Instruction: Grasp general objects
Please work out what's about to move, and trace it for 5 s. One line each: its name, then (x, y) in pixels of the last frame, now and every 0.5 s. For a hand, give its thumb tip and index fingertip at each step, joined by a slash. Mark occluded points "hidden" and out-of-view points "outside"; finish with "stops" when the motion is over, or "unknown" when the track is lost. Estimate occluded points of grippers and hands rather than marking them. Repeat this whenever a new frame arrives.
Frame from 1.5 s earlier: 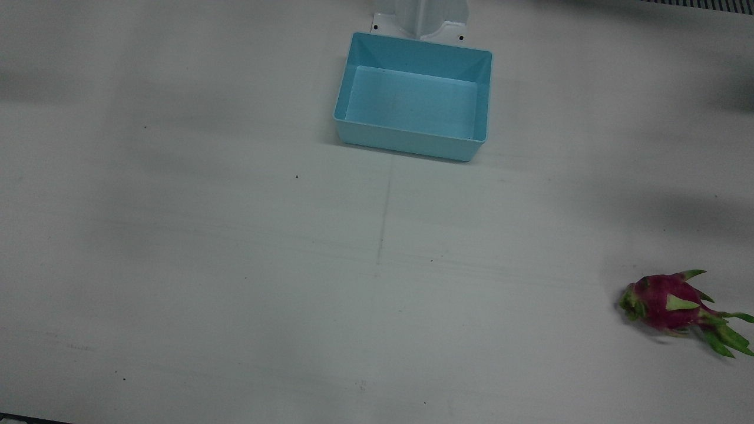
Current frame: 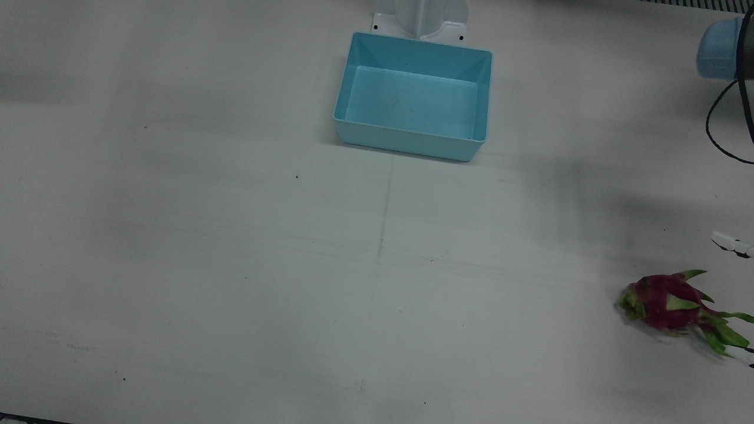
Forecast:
white five-fingered robot hand: (713, 237)/(727, 350) (694, 237)/(706, 345) (675, 237)/(685, 341) (662, 238)/(675, 338) (658, 241)/(681, 337) (655, 243)/(684, 334) (657, 239)/(679, 325) (657, 240)/(676, 323) (654, 249)/(679, 334) (652, 258)/(681, 344) (650, 264)/(683, 350)

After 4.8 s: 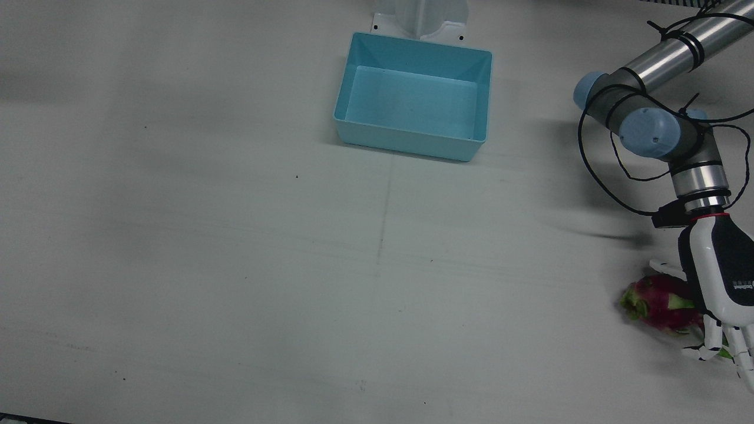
pink dragon fruit with green leaves: (676, 306) (676, 308) (675, 310) (675, 311) (675, 311) (675, 312) (675, 314) (687, 316) (706, 320) (723, 321) (647, 253)
white five-fingered robot hand: (650, 264)/(683, 351) (650, 263)/(681, 349) (649, 262)/(679, 348) (648, 262)/(678, 346) (648, 262)/(678, 346) (645, 265)/(679, 346) (639, 270)/(679, 345) (645, 273)/(694, 347) (656, 274)/(718, 350) (667, 274)/(740, 352) (617, 200)/(644, 284)

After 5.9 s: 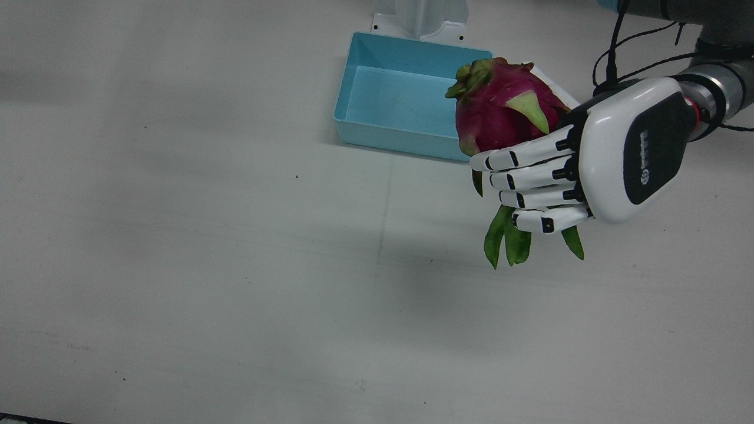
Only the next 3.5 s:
pink dragon fruit with green leaves: (511, 130) (459, 81) (407, 32) (391, 11) (396, 6) (399, 2) (396, 0) (409, 0)

